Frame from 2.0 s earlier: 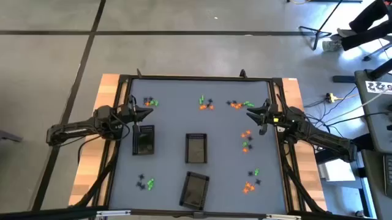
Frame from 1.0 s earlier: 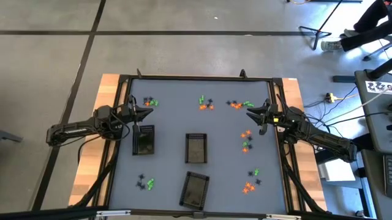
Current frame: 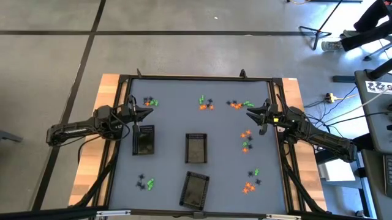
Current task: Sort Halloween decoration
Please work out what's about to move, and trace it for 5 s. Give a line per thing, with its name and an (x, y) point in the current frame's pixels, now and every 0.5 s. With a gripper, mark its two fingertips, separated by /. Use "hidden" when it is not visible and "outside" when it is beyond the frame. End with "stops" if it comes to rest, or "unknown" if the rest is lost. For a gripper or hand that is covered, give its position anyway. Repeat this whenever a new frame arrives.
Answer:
robot's right gripper: (246, 113)/(247, 110) (246, 113)/(247, 110) (246, 113)/(247, 110) (246, 113)/(247, 110) (246, 113)/(247, 110) (249, 106)/(250, 103) (251, 101)/(253, 99) (258, 94)/(260, 91) (243, 96)/(246, 94) (238, 104)/(240, 101) (239, 105)/(242, 103)

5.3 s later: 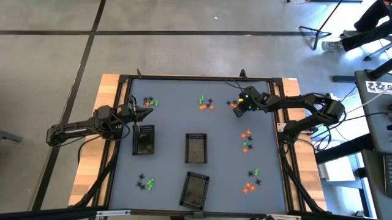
orange toy spider: hidden hidden (230, 103) (217, 124) (207, 138) (201, 146) stops
robot's right gripper: (238, 106)/(241, 104) (238, 102)/(239, 102) (228, 105)/(228, 105) (214, 130)/(214, 129) (204, 136)/(203, 136) (200, 143)/(198, 136) (211, 122)/(213, 115) (240, 96)/(246, 93) (248, 101)/(254, 98) stops

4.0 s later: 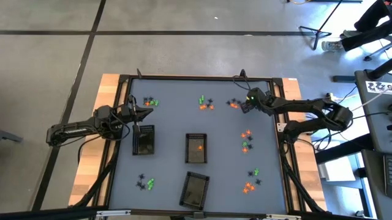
green toy skeleton hand: hidden hidden hidden hidden hidden hidden hidden (225, 119) (211, 150) (200, 176) (195, 188)
robot's right gripper: (248, 101)/(254, 98) (249, 102)/(254, 99) (247, 103)/(252, 100) (250, 107)/(255, 103) (248, 108)/(253, 104) (252, 104)/(255, 102) (246, 99)/(246, 99) (222, 122)/(222, 122) (212, 150)/(212, 150) (200, 185)/(200, 185) (198, 192)/(198, 189)

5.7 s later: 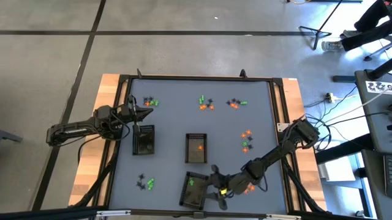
robot's left gripper: (153, 110)/(153, 110) (153, 110)/(153, 110) (152, 107)/(152, 107) (147, 115)/(147, 115) (163, 133)/(163, 133) (156, 152)/(156, 152) (147, 171)/(147, 171) (142, 178)/(142, 178) (143, 177)/(143, 177) stops
robot's right gripper: (201, 196)/(200, 187) (205, 180)/(205, 171) (226, 160)/(230, 151) (225, 149)/(229, 142) (222, 144)/(227, 137) (222, 149)/(226, 141) (219, 153)/(220, 145) (225, 141)/(227, 133) (224, 150)/(225, 142) stops

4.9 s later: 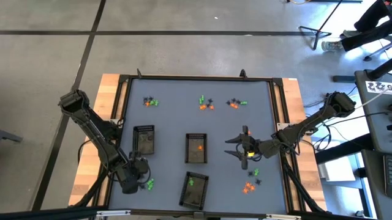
robot's left gripper: (142, 175)/(142, 177) (143, 174)/(143, 177) (141, 175)/(141, 178) (141, 173)/(141, 179) (142, 173)/(143, 180) (142, 174)/(143, 178) (142, 175)/(142, 175) (143, 172)/(143, 172) (147, 170)/(147, 172) (144, 170)/(144, 179) (143, 168)/(144, 178)

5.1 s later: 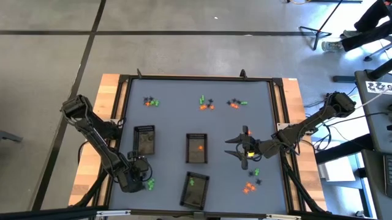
robot's left gripper: (144, 168)/(144, 178) (144, 170)/(145, 175) (145, 174)/(145, 174) (145, 169)/(145, 169) (141, 146)/(141, 146) (142, 141)/(144, 146) (145, 175)/(145, 183) (143, 182)/(143, 189) (141, 184)/(142, 190) stops

